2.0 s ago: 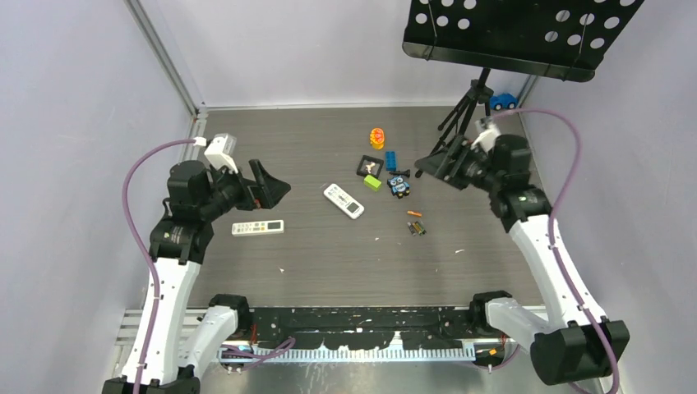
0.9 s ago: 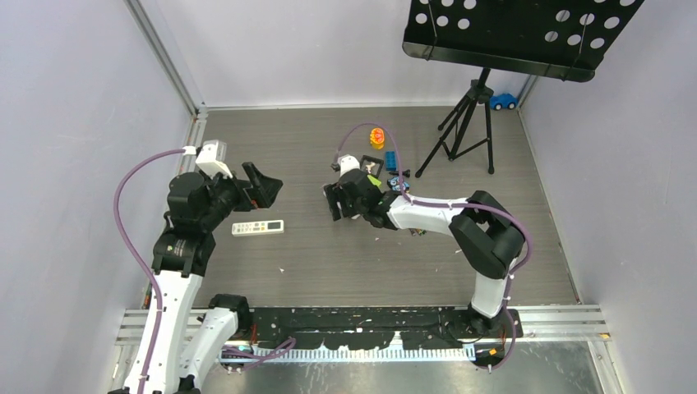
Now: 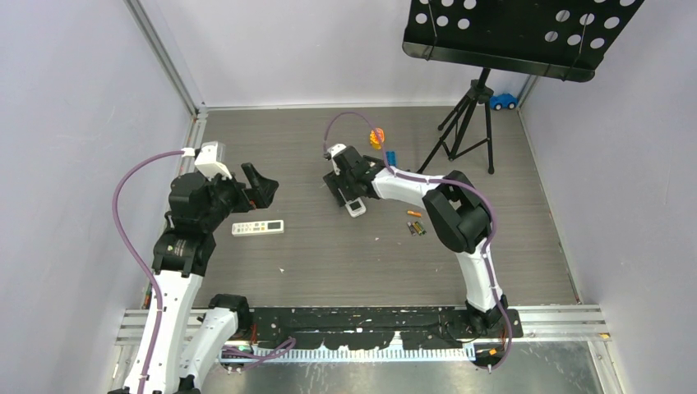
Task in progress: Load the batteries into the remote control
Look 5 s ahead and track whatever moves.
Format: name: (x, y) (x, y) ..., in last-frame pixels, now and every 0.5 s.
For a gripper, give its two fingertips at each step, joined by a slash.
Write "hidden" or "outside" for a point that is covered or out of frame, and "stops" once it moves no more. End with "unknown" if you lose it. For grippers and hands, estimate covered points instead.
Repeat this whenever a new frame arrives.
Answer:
white remote control: (348, 198) (347, 199) (341, 158) (347, 145) (349, 143) (344, 146) (343, 157) (349, 181) (348, 185) (346, 183) (358, 160)
robot's left gripper: (246, 184)/(276, 181) (244, 185)/(274, 179) (270, 183)/(294, 182) (319, 173)/(327, 174) (353, 175)/(359, 173) (358, 168)/(361, 167) (344, 175)/(353, 181) (333, 195)/(346, 207) (334, 201)/(345, 215) (333, 191)/(355, 208) (345, 169)/(359, 174)
robot's right gripper: (339, 200)/(356, 188) (337, 201)/(351, 195) (333, 151)/(339, 153) (347, 131)/(341, 134) (347, 133)/(341, 136) (343, 138)/(340, 141) (346, 146)/(352, 153) (349, 163)/(363, 169) (347, 175)/(357, 180) (350, 172)/(353, 175) (375, 146)/(375, 147)

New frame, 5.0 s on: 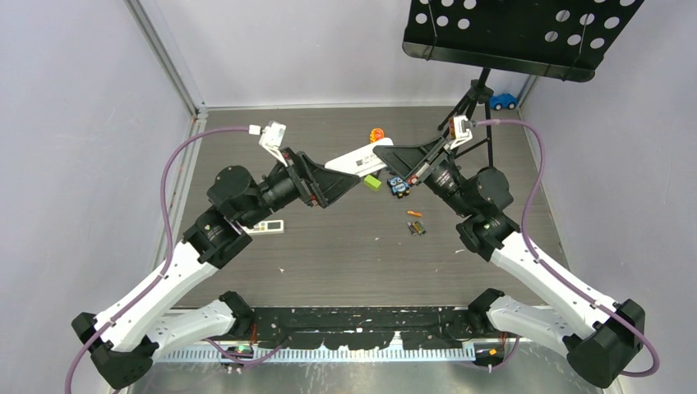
white remote control: (358, 160) (359, 159) (361, 159) (362, 161) (359, 192) (352, 232) (349, 246) stops
white battery cover: (374, 155) (375, 155) (375, 155) (376, 157) (372, 192) (362, 233) (359, 246) stops
robot's left gripper: (344, 170)/(359, 175) (348, 166)/(357, 168) (347, 160)/(351, 159) (351, 158)/(352, 157) (349, 185)/(353, 184) (347, 229)/(352, 228) (344, 241)/(349, 240) stops
robot's right gripper: (375, 147)/(375, 148) (378, 146)/(377, 147) (378, 146)/(376, 147) (376, 147)/(375, 148) (381, 174)/(392, 179) (374, 220)/(385, 227) (363, 235)/(371, 241) (360, 239)/(371, 247) stops

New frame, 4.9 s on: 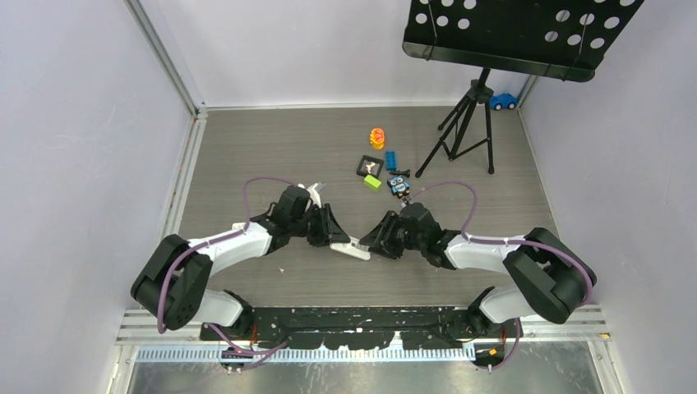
white remote control: (348, 247) (347, 247) (347, 246) (343, 241) (326, 229) (333, 231) (349, 246) (357, 253) (356, 231) (353, 204) (349, 199)
white battery cover: (359, 246) (358, 245) (357, 243) (355, 236) (374, 232) (383, 232) hidden hidden (383, 232) stops
robot's left gripper: (344, 241)/(349, 240) (343, 241)/(348, 239) (343, 240)/(348, 238) (337, 235)/(343, 233) (322, 219)/(329, 218) (333, 225)/(339, 226) (352, 239)/(355, 243) (354, 244)/(355, 248) (363, 198)/(369, 204) (363, 182)/(364, 183) (354, 174)/(355, 175)
robot's right gripper: (361, 242)/(369, 248) (359, 241)/(367, 247) (358, 241)/(365, 246) (360, 234)/(366, 239) (373, 227)/(382, 234) (361, 227)/(376, 229) (358, 251)/(364, 240) (359, 267)/(360, 263) (352, 237)/(352, 234) (351, 210)/(351, 208) (348, 209)/(348, 207)

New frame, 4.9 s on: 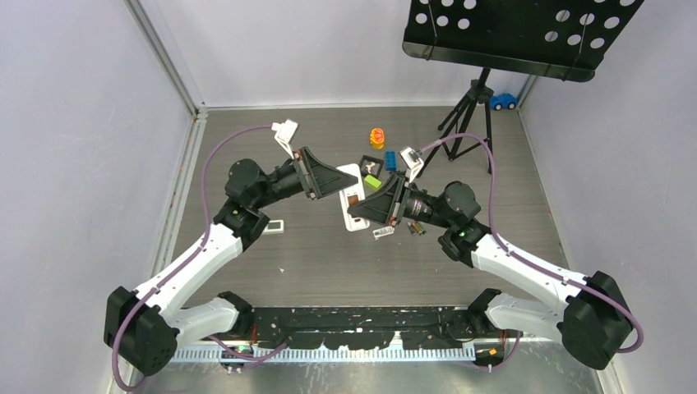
white remote control: (353, 197) (337, 204) (322, 211) (322, 219) stops
gold battery: (417, 227) (417, 227) (417, 227) (417, 227) (418, 227) (420, 227) (437, 222) hidden (464, 211) (469, 209) (473, 207)
dark green battery: (421, 227) (421, 227) (421, 227) (421, 227) (423, 227) (425, 226) (443, 222) hidden (472, 213) (476, 212) (480, 211)
robot's left gripper: (355, 176)/(357, 177) (353, 176)/(354, 176) (320, 191)/(326, 190) (323, 199)/(328, 199) (326, 202)/(331, 202) stops
robot's right gripper: (349, 208)/(349, 206) (347, 207)/(348, 205) (387, 196)/(400, 201) (410, 210)/(423, 215) (409, 216)/(416, 218) (408, 221)/(414, 223) (404, 224)/(409, 225) (404, 223)/(409, 224) (428, 203)/(442, 208) (480, 203)/(484, 206) (487, 206)/(493, 211)

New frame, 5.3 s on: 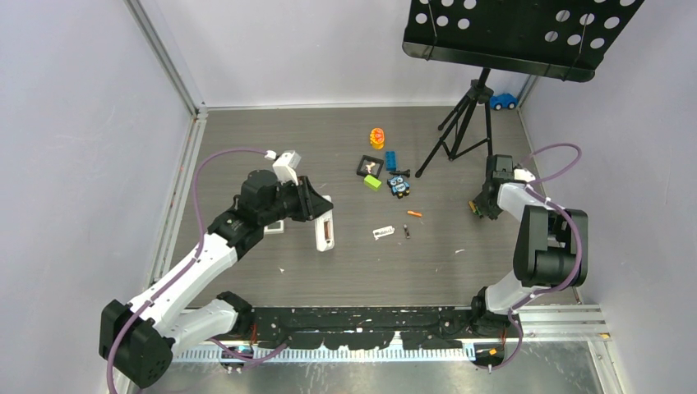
white remote control: (325, 223) (325, 223) (325, 223) (325, 223) (333, 218) (342, 212) stops
black battery: (406, 231) (406, 231) (406, 231) (405, 231) (388, 216) (369, 201) (353, 216) stops
robot's left gripper: (326, 203)/(331, 204) (326, 203)/(331, 204) (327, 204)/(331, 204) (327, 204)/(332, 204) (327, 200)/(332, 201) (344, 191)/(347, 191) (348, 186)/(351, 184) (348, 190)/(350, 188) stops
robot's right gripper: (483, 208)/(489, 214) (466, 193)/(479, 203) (407, 221)/(423, 224) (403, 227)/(408, 227) (404, 220)/(405, 220) (366, 192)/(367, 192) (351, 203)/(352, 203) (351, 201)/(352, 201) (347, 212)/(352, 209) (351, 217)/(363, 211) (350, 218)/(364, 212)

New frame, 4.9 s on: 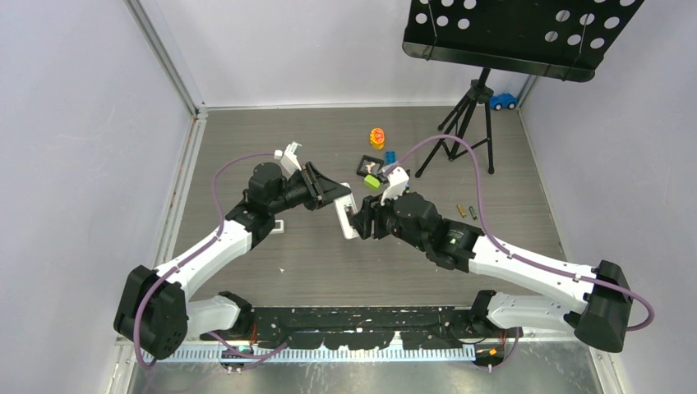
white remote control: (346, 211) (346, 211) (346, 209) (345, 206) (345, 200) (345, 198) (345, 197) (345, 195) (345, 193) (344, 198) (341, 204)
black battery: (348, 216) (349, 216) (349, 216) (349, 211) (349, 205) (350, 204) (350, 203) (350, 200) hidden (348, 204) (343, 210)
robot's left gripper: (346, 192)/(349, 189) (346, 192)/(349, 190) (344, 192)/(347, 189) (342, 185)/(345, 183) (340, 179)/(342, 176) (340, 180)/(342, 176) (340, 179)/(343, 176) (341, 177)/(343, 173) (339, 174)/(341, 171) (340, 178)/(343, 175) (341, 188)/(344, 187)
robot's right gripper: (350, 218)/(365, 212) (351, 215)/(362, 211) (353, 209)/(373, 203) (369, 196)/(380, 215) (353, 189)/(354, 214) (345, 187)/(345, 211) (342, 185)/(342, 209) (343, 184)/(342, 205) (342, 188)/(341, 199) (352, 188)/(352, 208) (349, 204)/(362, 204)

